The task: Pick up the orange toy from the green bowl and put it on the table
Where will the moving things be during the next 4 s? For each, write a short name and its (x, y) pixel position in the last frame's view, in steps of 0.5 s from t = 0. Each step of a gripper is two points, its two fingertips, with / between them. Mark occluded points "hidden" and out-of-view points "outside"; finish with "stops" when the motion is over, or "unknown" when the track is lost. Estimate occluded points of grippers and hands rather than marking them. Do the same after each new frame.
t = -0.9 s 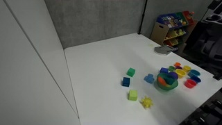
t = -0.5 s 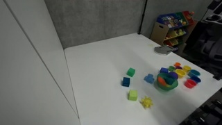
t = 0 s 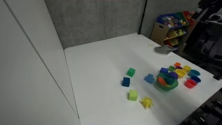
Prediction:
orange toy: (162, 81) (162, 81) (162, 81) (162, 81) (162, 81) (162, 81) (162, 81) (161, 81) (159, 77)
black robot gripper: (193, 18)/(202, 20) (177, 34)/(186, 35) (172, 44)/(181, 44) (168, 54)/(177, 53) (163, 63)/(173, 62) (161, 72)/(170, 71) (159, 78)/(168, 77) (158, 80)/(164, 79) (158, 75)/(161, 75)

